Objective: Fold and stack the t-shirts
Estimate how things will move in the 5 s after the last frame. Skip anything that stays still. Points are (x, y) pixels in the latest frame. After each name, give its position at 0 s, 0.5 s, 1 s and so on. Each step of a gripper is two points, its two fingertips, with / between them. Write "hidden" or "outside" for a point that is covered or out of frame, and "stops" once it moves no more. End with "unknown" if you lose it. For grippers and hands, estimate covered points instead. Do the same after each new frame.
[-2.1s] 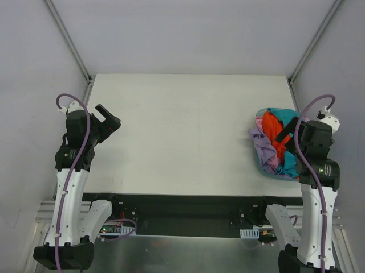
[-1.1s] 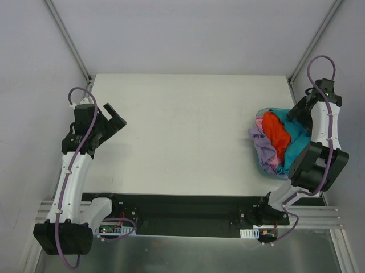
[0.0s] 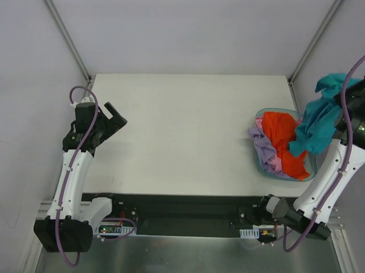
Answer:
teal t-shirt: (323, 113) (280, 76) (197, 98) (191, 134) (192, 136) (192, 136) (191, 134) (184, 131) (178, 126) (179, 120) (180, 129)
robot's left gripper: (109, 133)/(125, 120) (109, 132)/(125, 119) (110, 134)/(126, 121) (116, 143)/(131, 130) (139, 154)/(153, 145) (146, 153)/(156, 148) (147, 144)/(147, 144) (134, 128)/(134, 128) (120, 116)/(120, 116) (64, 89)/(65, 89) (91, 81)/(91, 81)
robot's right gripper: (346, 91)/(346, 91) (287, 43)/(287, 43) (199, 67)/(199, 67) (215, 115)/(234, 113) (186, 119)/(203, 113) (194, 132)/(204, 128) (202, 119)/(203, 119) (210, 115)/(211, 114) (218, 108)/(219, 108) (266, 80)/(266, 80) (239, 69)/(240, 69)

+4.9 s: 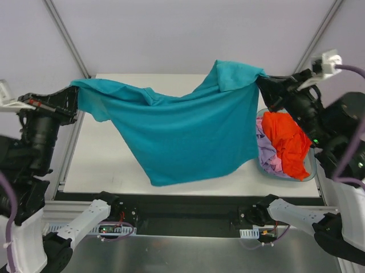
teal t-shirt: (181, 124) (178, 142) (171, 126) (171, 127) (178, 132) (183, 134) (181, 133) (175, 131) stops
robot's left gripper: (76, 82)/(77, 82) (108, 140)/(124, 128) (118, 128)/(133, 115) (132, 136)/(147, 125) (160, 172)/(178, 165) (149, 142)/(166, 133) (135, 149)/(151, 139) (126, 141)/(141, 130) (121, 159)/(137, 145) (127, 187)/(134, 181) (132, 183)/(133, 182)
robot's right gripper: (255, 75)/(256, 75) (209, 102)/(226, 100) (196, 136)/(213, 134) (189, 152)/(206, 151) (209, 120)/(226, 122) (210, 130)/(227, 129) (209, 147)/(226, 147) (200, 148)/(218, 147) (210, 138)/(228, 140) (213, 146)/(231, 148) (218, 150)/(236, 153)

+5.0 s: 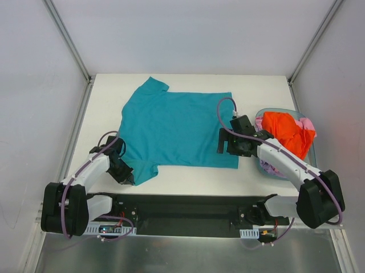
teal t-shirt: (173, 130) (173, 130) (174, 132) (176, 134) (177, 127) (179, 122) (179, 121) (178, 122) (176, 127) (167, 152) (167, 154)
robot's left gripper: (132, 183)/(133, 182) (132, 181)/(133, 181) (130, 181)/(131, 180) (129, 176)/(129, 176) (136, 140)/(136, 140) (137, 121)/(137, 120) (131, 117)/(145, 108) (137, 131)/(152, 121) (134, 154)/(150, 142) (126, 185)/(141, 171) (117, 147)/(133, 133)
robot's right gripper: (218, 151)/(237, 154) (228, 163)/(238, 165) (232, 166)/(234, 166) (233, 171)/(233, 171) (232, 146)/(233, 146) (234, 133)/(234, 133) (226, 127)/(242, 129) (210, 139)/(228, 139) (210, 156)/(228, 156) (210, 186)/(228, 184) (216, 148)/(236, 150)

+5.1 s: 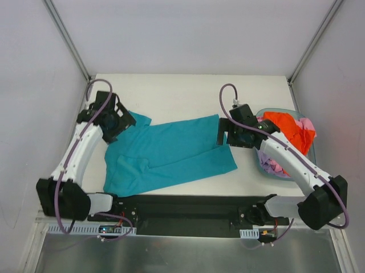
robot's left gripper: (117, 138)/(134, 125) (124, 106)/(136, 100) (126, 113)/(132, 109) (130, 110)/(130, 110) (131, 103)/(132, 103) (133, 106)/(133, 106) (129, 125)/(130, 125) (127, 145)/(127, 145) (125, 154)/(126, 154) (118, 181)/(134, 167) (128, 166)/(143, 153)
robot's right gripper: (218, 142)/(238, 144) (221, 128)/(240, 130) (213, 115)/(231, 117) (209, 111)/(221, 112) (215, 115)/(221, 116) (217, 117)/(218, 117) (217, 121)/(217, 121) (221, 126)/(221, 126) (224, 129)/(224, 129) (219, 147)/(238, 144) (200, 136)/(216, 135)

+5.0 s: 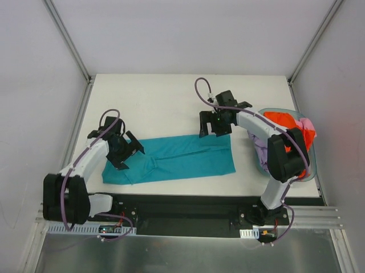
teal t-shirt: (169, 159) (174, 153) (182, 135) (182, 135) (182, 135) (182, 135) (182, 136) (185, 140) (189, 132) (188, 125) (188, 122)
robot's left gripper: (128, 166)/(143, 153) (142, 129)/(155, 117) (190, 97)/(200, 86) (165, 78)/(178, 67) (139, 152)/(155, 141) (144, 176)/(154, 169) (150, 177)/(151, 176) (150, 179)/(150, 179) (154, 150)/(155, 150) (167, 116)/(167, 116) (171, 110)/(171, 110)
robot's right gripper: (200, 136)/(216, 135) (200, 171)/(215, 169) (190, 182)/(203, 171) (193, 182)/(205, 169) (180, 199)/(185, 186) (183, 192)/(187, 182) (185, 190)/(188, 184) (187, 196)/(187, 196) (194, 171)/(194, 171) (200, 142)/(200, 142) (204, 130)/(204, 130)

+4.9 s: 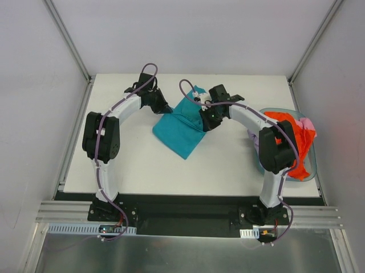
teal t-shirt: (188, 122) (187, 121) (187, 122) (185, 123) (185, 123) (185, 124) (185, 124) (177, 138) (170, 152) (177, 142) (182, 130)
robot's left gripper: (171, 110)/(171, 110) (160, 112)/(174, 102) (160, 120)/(174, 110) (157, 129)/(170, 118) (153, 139)/(166, 128) (118, 150)/(130, 134) (112, 158)/(124, 141) (111, 158)/(123, 141) (111, 157)/(123, 140) (113, 154)/(125, 137) (118, 148)/(130, 133)
robot's right gripper: (204, 131)/(204, 131) (200, 129)/(212, 123) (179, 137)/(190, 130) (178, 125)/(190, 119) (185, 123)/(198, 116) (169, 156)/(177, 141) (168, 155)/(173, 146) (166, 157)/(167, 156) (159, 167)/(160, 166) (175, 138)/(175, 138) (178, 130)/(179, 130)

